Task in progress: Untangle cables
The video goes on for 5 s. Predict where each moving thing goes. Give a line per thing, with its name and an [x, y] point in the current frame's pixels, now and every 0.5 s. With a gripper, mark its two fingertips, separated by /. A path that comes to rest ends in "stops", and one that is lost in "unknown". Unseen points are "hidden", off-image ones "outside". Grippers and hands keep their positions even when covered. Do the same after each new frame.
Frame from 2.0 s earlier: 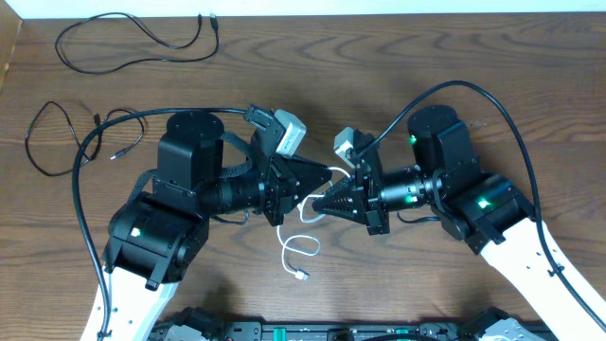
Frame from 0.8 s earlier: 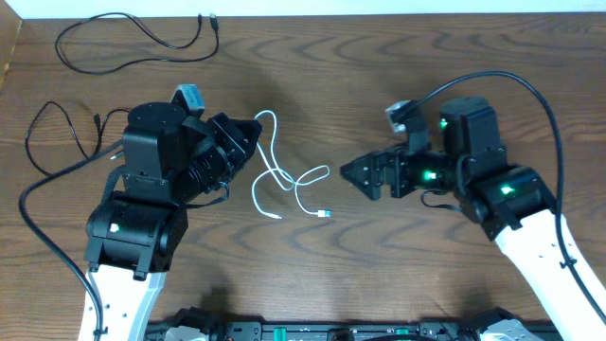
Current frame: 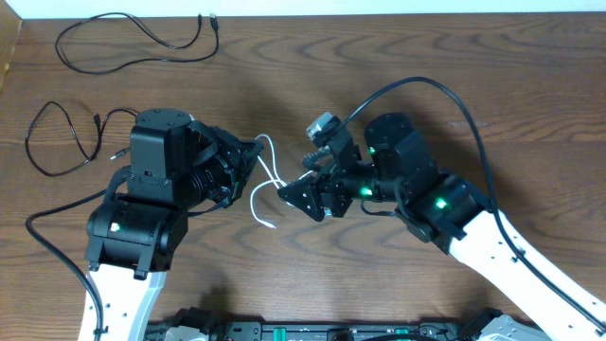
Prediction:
white cable: [281, 184] [279, 185] [280, 181] [282, 176] [285, 174] [308, 159] [315, 153] [311, 155] [307, 156] [305, 158] [301, 155]
robot's left gripper: [260, 146]/[260, 144] [260, 148]/[260, 146] [260, 153]/[263, 142] [253, 163]/[260, 139] [253, 170]/[259, 132] [243, 164]/[263, 135] [256, 148]/[292, 145] [260, 137]/[296, 140] [280, 139]/[312, 143] [292, 135]/[316, 139] [299, 136]/[311, 138]
robot's right gripper: [278, 194]/[301, 168] [269, 200]/[283, 179] [275, 189]/[275, 189] [276, 178]/[276, 178] [277, 164]/[277, 164] [301, 129]/[301, 129] [302, 122]/[302, 122] [296, 130]/[296, 130] stops

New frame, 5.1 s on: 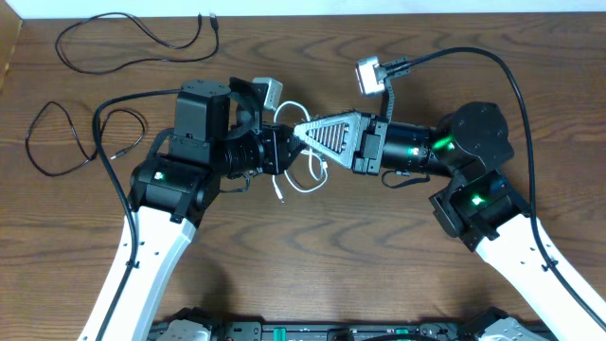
white cable: [300, 153] [307, 155] [320, 148] [328, 143] [335, 138] [343, 123] [351, 93] [361, 95] [349, 123] [304, 170] [322, 198]
robot's left gripper: [302, 136]/[309, 138] [301, 135]/[302, 135] [285, 137]/[295, 137] [281, 139]/[302, 139] [294, 138]/[320, 142] [276, 140]/[300, 138] [333, 140]/[354, 148] [323, 122]/[349, 127] [274, 121]/[309, 114] [253, 130]/[289, 112] [303, 150]/[330, 127]
robot's right gripper: [295, 131]/[295, 131] [316, 126]/[316, 126] [355, 112]/[355, 112] [356, 110]/[356, 110] [347, 94]/[347, 94] [353, 76]/[353, 76] [359, 42]/[359, 42] [365, 28]/[365, 28] [354, 93]/[354, 93] [326, 164]/[326, 164] [337, 196]/[337, 196]

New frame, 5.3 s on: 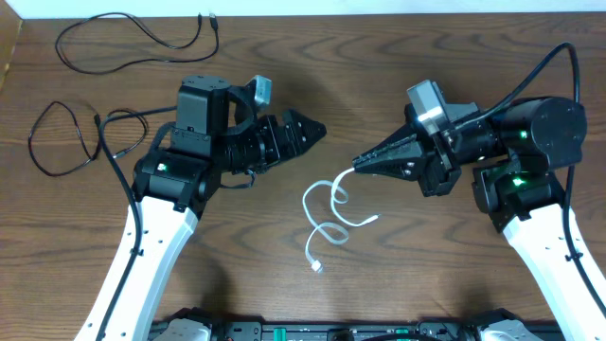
white cable: [333, 215] [347, 223] [353, 227] [353, 227] [353, 227] [353, 227] [355, 230] [355, 212] [354, 190] [356, 169] [355, 170]
robot's left gripper: [297, 144]/[326, 131] [300, 149]/[330, 149] [265, 195]/[302, 188] [276, 242]/[312, 236] [291, 255]/[323, 244] [307, 267]/[333, 253] [326, 262]/[328, 262] [345, 222]/[346, 221] [327, 165]/[328, 165] [337, 149]/[338, 148] [341, 150]/[341, 149]
robot's right gripper: [356, 169]/[356, 169] [354, 159]/[354, 159] [375, 129]/[387, 127] [392, 133]/[428, 143] [393, 133]/[429, 143] [393, 133]/[429, 143] [393, 133]/[429, 143] [393, 137]/[429, 147] [392, 137]/[428, 147] [359, 153]/[389, 139] [323, 163]/[345, 130]

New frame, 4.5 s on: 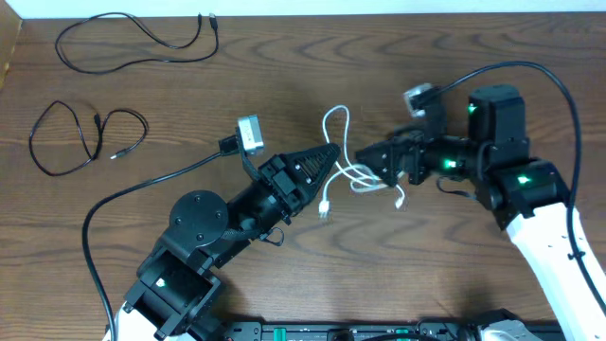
white cable: [356, 169] [355, 170] [353, 171] [349, 176] [341, 174] [333, 164] [337, 169] stops
robot's right gripper: [359, 153]/[389, 139] [323, 163]/[345, 130] [322, 136]/[324, 134] [326, 136]/[331, 130] [328, 137]/[335, 130] [321, 143]/[330, 133] [319, 139]/[328, 128] [313, 139]/[324, 127] [317, 132]/[317, 132] [312, 136]/[323, 125] [317, 129]/[317, 129]

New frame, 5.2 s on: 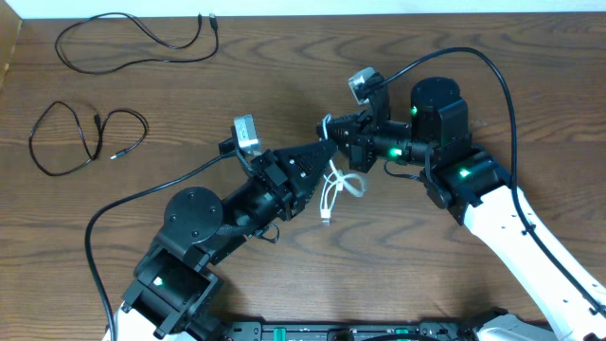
white cable: [337, 172] [341, 163] [343, 160] [345, 165] [347, 171] [346, 172] [343, 170] [278, 157] [210, 177] [145, 206] [92, 221]
robot's left gripper: [334, 147]/[335, 145] [293, 166]/[303, 154] [295, 158]/[312, 155] [321, 146]/[336, 147] [329, 147]/[341, 150] [334, 149]/[339, 149] [331, 146]/[333, 146] [258, 132]/[260, 131] [147, 149]/[149, 147] [67, 201]/[67, 199] [3, 212]/[3, 210]
robot's right gripper: [317, 130]/[317, 130] [340, 125]/[340, 125] [338, 113]/[338, 113] [331, 121]/[331, 121] [330, 124]/[330, 124] [325, 128]/[325, 128] [343, 123]/[357, 127] [375, 135]/[410, 145] stops

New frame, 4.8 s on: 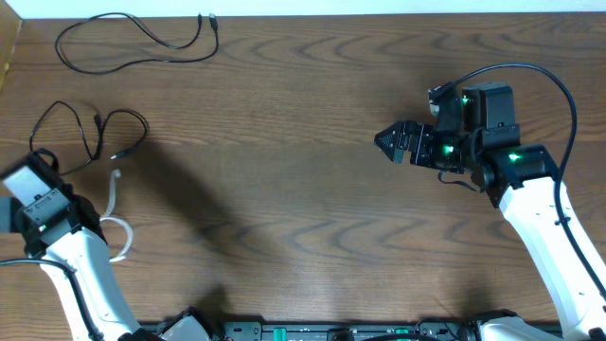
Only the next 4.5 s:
white cable: [112, 222] [62, 220] [34, 216] [37, 217] [39, 219] [41, 220] [40, 219] [40, 215] stops
robot's left gripper: [31, 215]/[31, 213] [16, 216]/[17, 214] [34, 230]/[36, 224] [13, 234]/[24, 205] [37, 280]/[46, 237] [61, 313]/[58, 273] [57, 301]/[53, 288] [53, 284]/[49, 273] [42, 273]/[31, 235] [41, 209]/[51, 170]

